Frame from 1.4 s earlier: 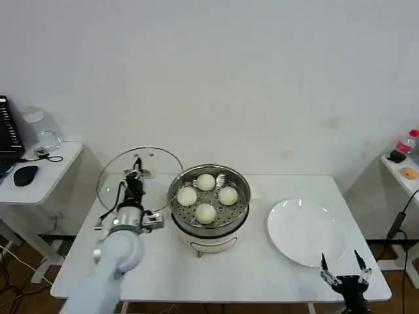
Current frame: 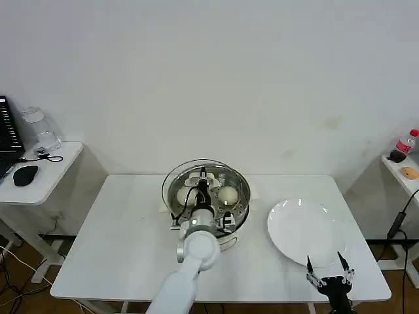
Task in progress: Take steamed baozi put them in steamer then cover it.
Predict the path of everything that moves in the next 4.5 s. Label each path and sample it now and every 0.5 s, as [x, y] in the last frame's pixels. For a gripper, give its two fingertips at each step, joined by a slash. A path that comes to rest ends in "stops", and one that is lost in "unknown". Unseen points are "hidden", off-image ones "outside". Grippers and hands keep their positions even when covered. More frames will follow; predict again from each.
robot's left gripper: [207, 169]/[207, 169] [212, 172]/[212, 172] [215, 174]/[215, 174] [214, 166]/[216, 183] [214, 167]/[216, 183] [211, 170]/[214, 187] [199, 171]/[208, 188] [143, 197]/[169, 208] [114, 236]/[143, 240] [111, 251]/[139, 253]
robot's right gripper: [310, 253]/[335, 250] [308, 254]/[334, 251] [307, 254]/[332, 251] [306, 255]/[331, 251] [305, 256]/[330, 252] [304, 256]/[328, 252] [304, 258]/[328, 254] [303, 257]/[327, 252] [303, 259]/[328, 253] [299, 262]/[324, 257]

